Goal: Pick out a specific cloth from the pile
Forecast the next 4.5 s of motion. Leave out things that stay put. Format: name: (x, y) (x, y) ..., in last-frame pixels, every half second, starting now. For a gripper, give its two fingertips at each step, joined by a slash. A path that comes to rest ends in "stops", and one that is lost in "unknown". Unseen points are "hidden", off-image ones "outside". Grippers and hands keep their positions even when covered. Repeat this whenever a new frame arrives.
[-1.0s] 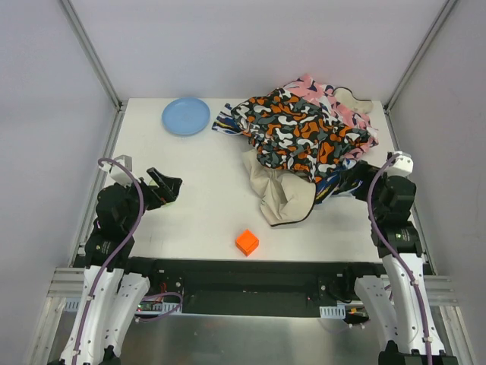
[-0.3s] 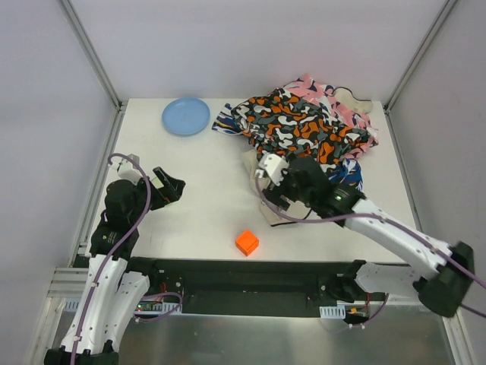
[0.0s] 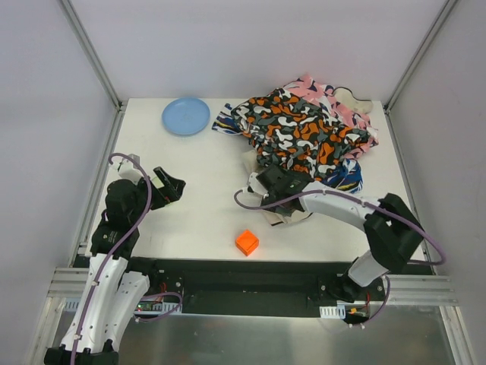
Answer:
orange camouflage cloth: (301, 132) (301, 124) (298, 110) (309, 61) (315, 62) (321, 65) (324, 68) (326, 72) stops
beige cloth: (292, 171) (298, 158) (298, 137) (288, 107) (313, 94) (314, 102) (313, 107) (314, 114) (316, 121) (317, 124)
pink patterned cloth: (332, 112) (333, 106) (336, 105) (345, 114) hidden hidden hidden hidden hidden hidden
blue patterned cloth: (298, 154) (296, 145) (296, 138) (304, 124) (311, 132) (312, 133) (313, 139) (309, 141) (303, 141) (300, 141)
black cloth: hidden hidden (276, 155) (276, 155) (276, 155) (275, 155) (255, 148) (203, 144) (150, 151) (131, 157)
left gripper: (185, 183)/(157, 168) (185, 185)/(158, 170) (185, 185)/(158, 170) (205, 171)/(177, 153) (250, 149)/(235, 124) (268, 145)/(260, 120) (242, 130)/(239, 123) (190, 125)/(187, 121) (137, 129)/(134, 126) (118, 132)/(115, 129)
right gripper: (267, 205)/(286, 214) (265, 154)/(271, 150) (276, 140)/(282, 138) (316, 88)/(321, 90) (349, 92)/(351, 88) (349, 115)/(351, 111) (347, 125)/(349, 120) (351, 141)/(348, 133) (359, 158)/(350, 147) (362, 170)/(349, 157)

